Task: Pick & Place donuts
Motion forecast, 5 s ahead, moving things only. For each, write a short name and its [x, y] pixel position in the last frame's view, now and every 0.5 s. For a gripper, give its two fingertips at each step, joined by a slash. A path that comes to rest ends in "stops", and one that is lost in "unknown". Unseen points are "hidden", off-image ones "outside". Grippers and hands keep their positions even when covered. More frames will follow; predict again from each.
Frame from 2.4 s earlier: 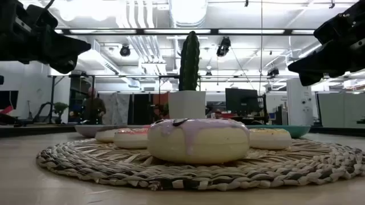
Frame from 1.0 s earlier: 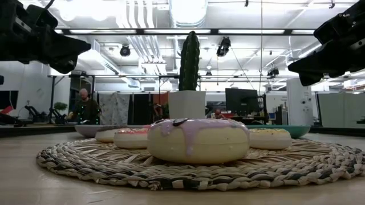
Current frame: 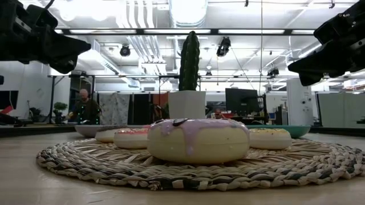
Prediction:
robot's right gripper: [290, 68]/[289, 69] [290, 68]/[289, 69] [290, 68]/[289, 69] [290, 67]/[288, 68] [286, 29]/[285, 30] outside outside outside outside outside outside

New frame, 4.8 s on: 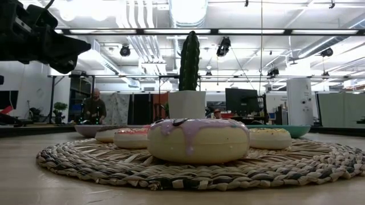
robot's right gripper: outside outside [213, 11]/[213, 12] [223, 33]/[222, 34] [214, 48]/[214, 48] [215, 55]/[215, 56] [228, 62]/[223, 64] [237, 61]/[222, 68] [237, 78]/[220, 83] [237, 103]/[220, 105] [240, 120]/[223, 119]

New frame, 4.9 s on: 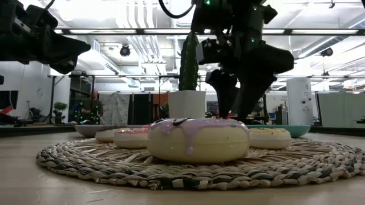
pink frosted donut: hidden hidden hidden hidden hidden hidden hidden hidden [240, 100] [250, 106] [260, 114]
robot's right gripper: [242, 118]/[224, 118] [236, 125]/[221, 124] [237, 128]/[222, 127] [235, 134]/[221, 133] [236, 136]/[222, 134] [234, 138]/[224, 136] [231, 130]/[223, 130] [233, 105]/[227, 107] [241, 103]/[238, 104] [250, 109]/[250, 110] [259, 117]/[261, 118]

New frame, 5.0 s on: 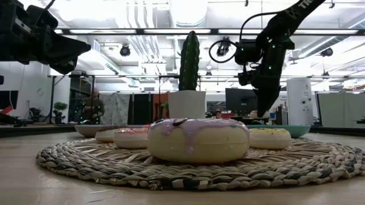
pink frosted donut: [260, 114] [266, 121] [268, 123] [269, 123] [274, 119] [285, 120] [287, 122] [290, 125] hidden hidden hidden
robot's right gripper: [259, 117]/[261, 118] [265, 124]/[267, 124] [266, 126]/[268, 126] [268, 128]/[270, 127] [274, 121]/[276, 121] [288, 125]/[288, 125] [290, 127]/[290, 126] [290, 127]/[289, 126] [292, 133]/[292, 132] [292, 133]/[291, 132] [287, 123]/[286, 123]

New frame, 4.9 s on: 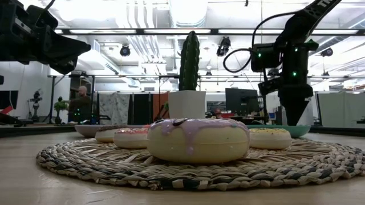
robot's right gripper: [291, 129]/[290, 128] [264, 90]/[265, 93] [254, 66]/[247, 72] [273, 45]/[255, 58] [301, 23]/[271, 44] [295, 17]/[257, 40] [289, 64]/[248, 74] [298, 108]/[252, 108] [295, 114]/[247, 112] [296, 126]/[250, 124] [289, 133]/[246, 129]

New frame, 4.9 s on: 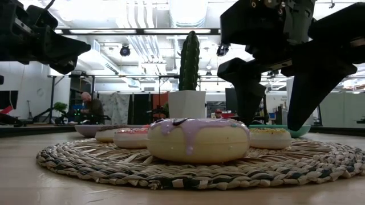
yellow sprinkled donut: [269, 138] [269, 138] [269, 138] [265, 138] [254, 121] [243, 104] [240, 93] [265, 109] [276, 120] [276, 126] hidden
robot's right gripper: [290, 129]/[246, 127] [290, 141]/[249, 136] [292, 147]/[251, 140] [282, 145]/[253, 141] [258, 112]/[239, 114] [240, 83]/[232, 87] [241, 95]/[238, 96] [268, 110]/[268, 112] [279, 124]/[280, 123] [278, 129]/[278, 128] [281, 129]/[280, 130]

